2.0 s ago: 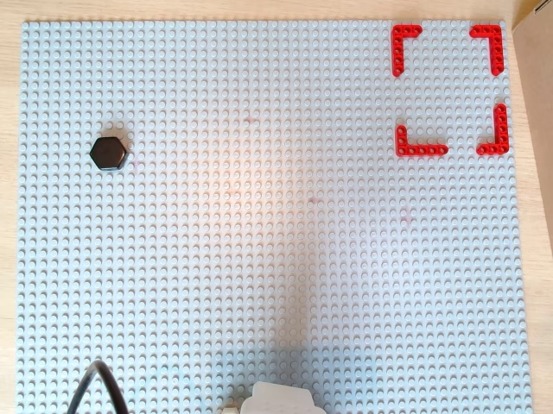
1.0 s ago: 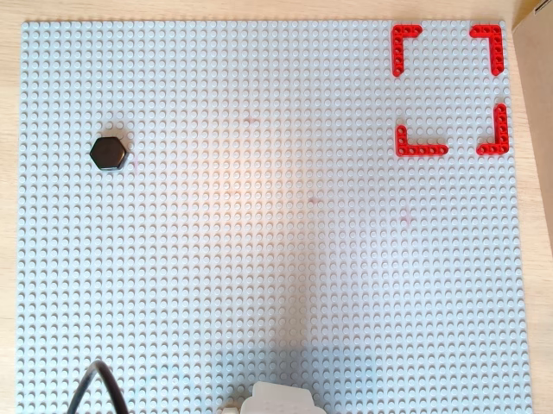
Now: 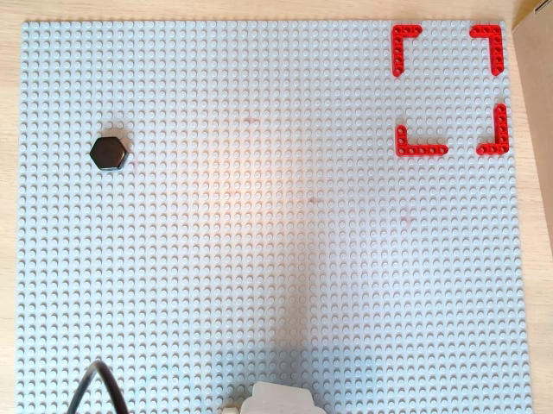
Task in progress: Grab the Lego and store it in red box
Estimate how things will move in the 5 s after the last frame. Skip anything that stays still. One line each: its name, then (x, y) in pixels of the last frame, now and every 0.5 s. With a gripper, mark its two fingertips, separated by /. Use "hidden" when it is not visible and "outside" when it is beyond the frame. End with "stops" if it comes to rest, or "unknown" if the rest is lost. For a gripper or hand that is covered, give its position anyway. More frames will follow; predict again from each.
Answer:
white robot gripper: outside outside outside (206, 378)/(241, 374) (143, 262)/(177, 254) (107, 161)/(136, 149) (100, 129)/(130, 115) (83, 136)/(120, 111) (78, 146)/(119, 117) (73, 156)/(118, 122) (84, 167)/(131, 133)

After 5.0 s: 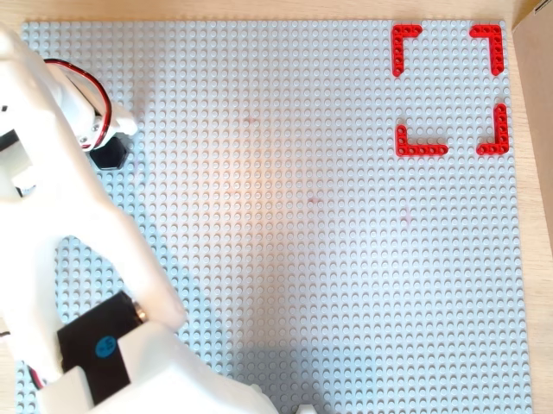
black hexagonal Lego piece: (109, 153) (95, 162) (94, 159) (61, 135) hidden hidden hidden hidden hidden hidden hidden
white robot gripper: (85, 166)/(132, 132) (78, 173)/(113, 149) (77, 170)/(111, 146) (53, 139)/(87, 114) (130, 85)/(170, 69) (235, 53)/(279, 47) (312, 64)/(355, 64) (389, 74)/(431, 82) (438, 85)/(479, 97) (431, 98)/(470, 110) (424, 111)/(460, 123)

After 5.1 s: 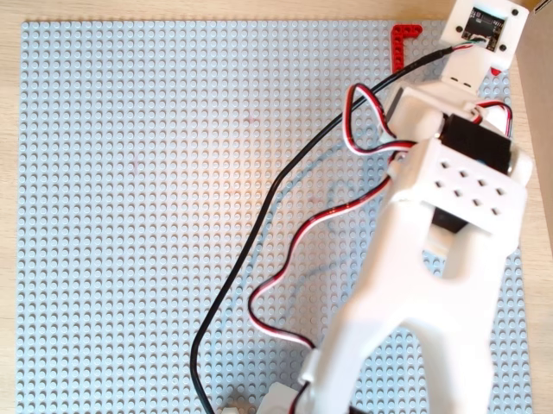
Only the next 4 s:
white robot gripper: (423, 115)/(458, 126) (420, 113)/(467, 128) (425, 101)/(475, 117) (332, 90)/(389, 97) (325, 223)/(371, 230) outside outside outside outside

